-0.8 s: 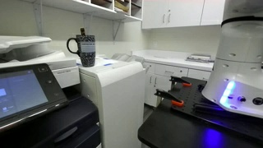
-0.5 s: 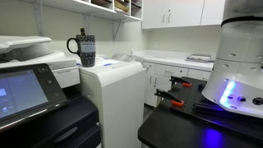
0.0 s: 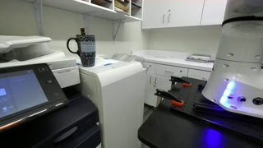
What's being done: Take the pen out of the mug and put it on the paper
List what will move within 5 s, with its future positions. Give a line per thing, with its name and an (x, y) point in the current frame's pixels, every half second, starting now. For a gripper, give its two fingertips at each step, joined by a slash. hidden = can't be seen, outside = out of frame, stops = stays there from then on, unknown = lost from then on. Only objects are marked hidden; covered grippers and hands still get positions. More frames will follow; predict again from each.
gripper: outside (139, 9)/(128, 5) (121, 16)/(109, 13) (120, 16)/(108, 13) (120, 16)/(108, 13) (120, 16)/(108, 13) (106, 19)/(93, 16) (95, 30)/(84, 30) (83, 32)/(78, 32) (82, 30)/(74, 30) (83, 31)/(73, 32)

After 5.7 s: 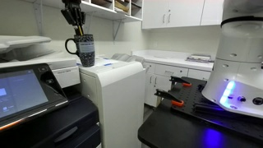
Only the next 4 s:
yellow and black pen: (83, 43) (84, 37) (83, 24) (94, 28) (105, 32) (115, 36) (106, 45) (97, 53) (90, 59)
gripper: (81, 34)/(78, 35) (82, 30)/(80, 30) (81, 15)/(79, 15) outside (108, 9)/(106, 8) (114, 29)/(112, 29) (106, 38)/(103, 37) (102, 35)/(93, 34) (99, 26)/(88, 24)

